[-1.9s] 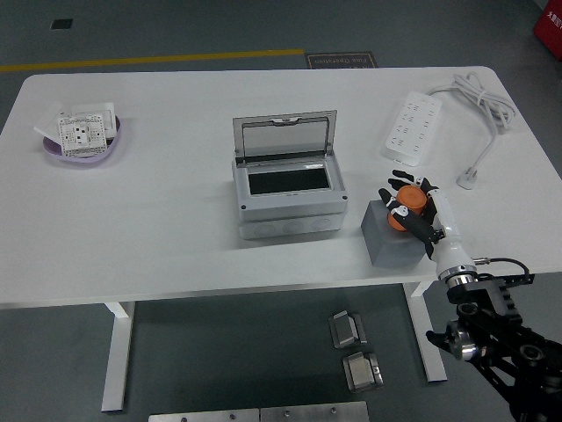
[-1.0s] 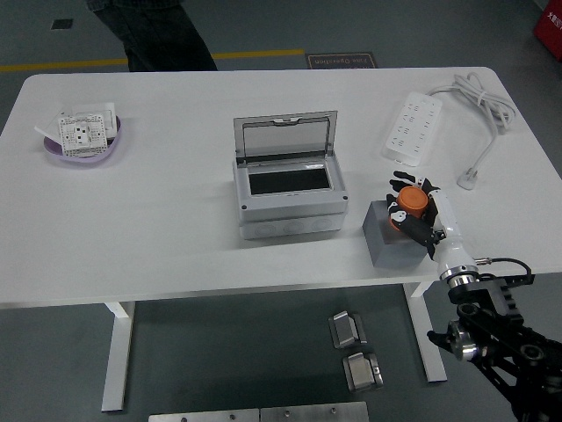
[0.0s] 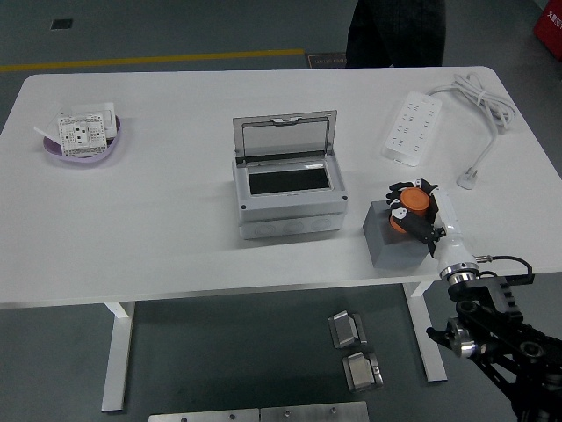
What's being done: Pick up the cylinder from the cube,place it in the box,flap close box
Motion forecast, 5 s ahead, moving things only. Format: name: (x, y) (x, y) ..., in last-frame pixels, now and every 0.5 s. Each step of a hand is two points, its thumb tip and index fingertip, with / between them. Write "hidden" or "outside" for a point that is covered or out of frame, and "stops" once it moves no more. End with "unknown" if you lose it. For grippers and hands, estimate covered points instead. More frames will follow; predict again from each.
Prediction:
orange cylinder: (410, 210) (410, 202) (410, 176) (376, 148) (315, 165) (293, 163) (291, 152) (291, 154) (287, 168) hidden hidden
white and black robot hand: (393, 200)/(390, 186) (393, 187)/(389, 173) (391, 161)/(387, 147) (350, 143)/(345, 130) (288, 167)/(281, 149) (266, 169)/(255, 157) (265, 160)/(255, 152) (265, 160)/(254, 148) (263, 165)/(245, 135) (264, 176)/(244, 136) (268, 187)/(250, 143)
human hand on the left: outside outside outside outside outside outside outside (303, 11)/(301, 17) (219, 28)/(222, 33) (149, 44)/(156, 47) (120, 43)/(130, 45)
human hand on the right: outside outside outside outside (539, 3)/(546, 9) outside (477, 46)/(477, 55) (401, 60)/(410, 68) (316, 93)/(325, 103) (273, 113)/(280, 130) (271, 115)/(279, 139)

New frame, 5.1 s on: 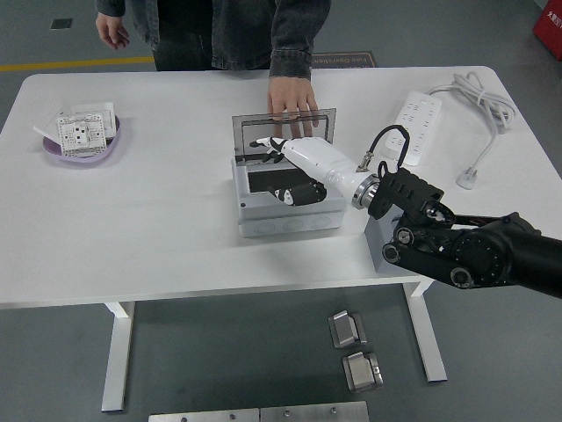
transparent hinged box lid: (284, 134) (284, 134) (284, 134) (285, 143) (286, 151) (289, 172) stops
white and black robot hand: (269, 188)/(250, 144) (291, 98)/(294, 47) (291, 120)/(288, 77) (286, 149)/(277, 107) (281, 168)/(269, 125) (282, 187)/(273, 142) (318, 164)/(311, 120) (396, 125)/(412, 78) outside outside outside
human hand on the left: (117, 43)/(126, 44) (149, 61)/(157, 63) (153, 64)/(159, 67) (152, 67)/(158, 69) (151, 67)/(157, 69) (150, 69)/(156, 70) (135, 53)/(134, 60) (23, 11)/(19, 26) outside outside outside
human hand on the right: (270, 115)/(279, 141) (270, 107)/(278, 146) (270, 109)/(279, 146) (268, 112)/(277, 143) (268, 114)/(277, 145) (268, 113)/(278, 143) (267, 115)/(278, 146) (108, 47)/(115, 57) outside outside outside

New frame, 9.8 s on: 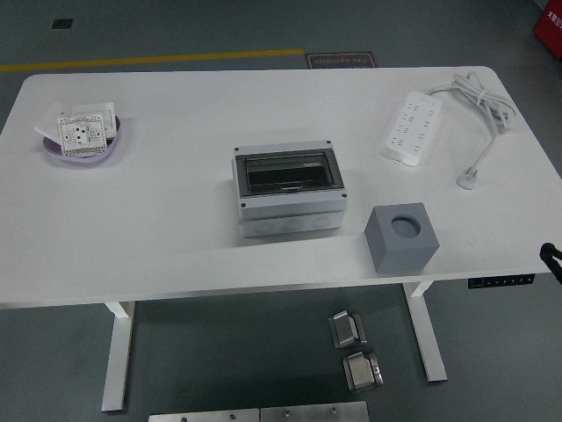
orange cylinder: hidden hidden hidden hidden hidden hidden (295, 169) (385, 207) (410, 216) stops
transparent hinged box lid: (289, 172) (289, 172) (289, 172) (288, 167) (285, 141) (284, 134) stops
white and black robot hand: outside outside outside outside outside outside outside outside outside (497, 131)/(534, 107) (442, 158)/(475, 129)
human hand on the left: outside (70, 11)/(82, 25) (136, 59)/(141, 72) (123, 16)/(118, 23) (162, 5)/(156, 12) (184, 2)/(179, 8) (184, 2)/(179, 8) (152, 5)/(148, 13) (75, 13)/(72, 17) (35, 63)/(28, 69) outside
human hand on the right: outside outside (263, 64)/(276, 73) (279, 133)/(285, 170) (280, 107)/(283, 132) (300, 168)/(271, 174) (320, 182)/(293, 182) (403, 204)/(386, 197) (340, 114)/(353, 109) outside outside

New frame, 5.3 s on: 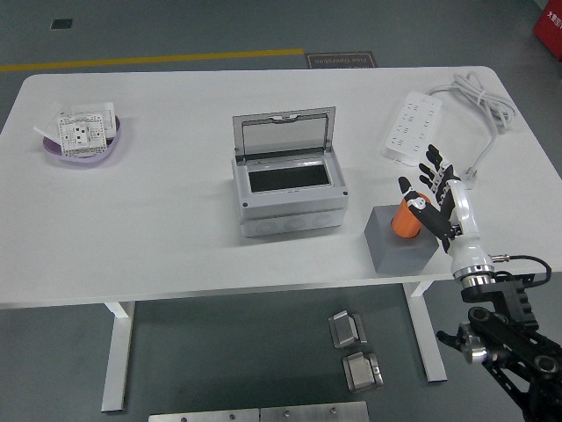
orange cylinder: (411, 215) (411, 215) (411, 215) (411, 215) (411, 216) (411, 216) (414, 208) (398, 179) (349, 153) (307, 153) (296, 157)
white and black robot hand: (401, 178)/(430, 146) (388, 188)/(416, 155) (384, 194)/(412, 161) (381, 202)/(411, 165) (384, 206)/(407, 170) (391, 205)/(396, 183) (394, 197)/(391, 185) (375, 171)/(371, 161) (324, 153)/(317, 145) (282, 157)/(274, 149) (270, 165)/(263, 156)
human hand on the left: outside outside outside outside (77, 49)/(83, 59) (148, 66)/(149, 81) (194, 87)/(182, 111) (207, 92)/(182, 120) (208, 97)/(184, 130) stops
human hand on the right: outside outside outside outside outside outside (302, 60)/(315, 77) (322, 82)/(349, 117) stops

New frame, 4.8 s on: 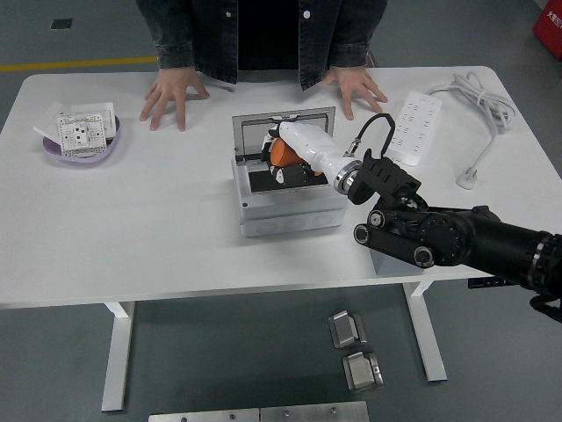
orange cylinder: (296, 157) (295, 156) (292, 158) (284, 188) stops
transparent hinged box lid: (284, 134) (284, 134) (284, 134) (284, 134) (284, 134) (284, 134) (284, 134) (285, 136) (286, 148) (288, 165) (289, 172)
white and black robot hand: (270, 164)/(263, 154) (270, 167)/(263, 160) (268, 166)/(251, 129) (275, 189)/(261, 133) (284, 162)/(275, 98) (246, 105)/(239, 67) (314, 83)/(321, 55) (288, 123)/(285, 104) (287, 146)/(281, 127) (286, 167)/(278, 144) (299, 173)/(290, 148)
human hand on the left: (208, 97)/(183, 130) (208, 97)/(181, 128) (208, 97)/(181, 129) (208, 98)/(180, 130) (209, 98)/(180, 130) (209, 98)/(180, 130) (209, 98)/(180, 130) (209, 97)/(181, 129) (209, 96)/(182, 124) (211, 84)/(189, 108) (103, 36)/(97, 51)
human hand on the right: (321, 84)/(350, 119) (318, 83)/(350, 120) (312, 86)/(343, 118) (281, 102)/(297, 110) (273, 114)/(284, 145) (273, 107)/(285, 145) (273, 109)/(284, 145) (274, 110)/(285, 145) (275, 112)/(286, 146) (274, 113)/(285, 144) (249, 95)/(264, 108)

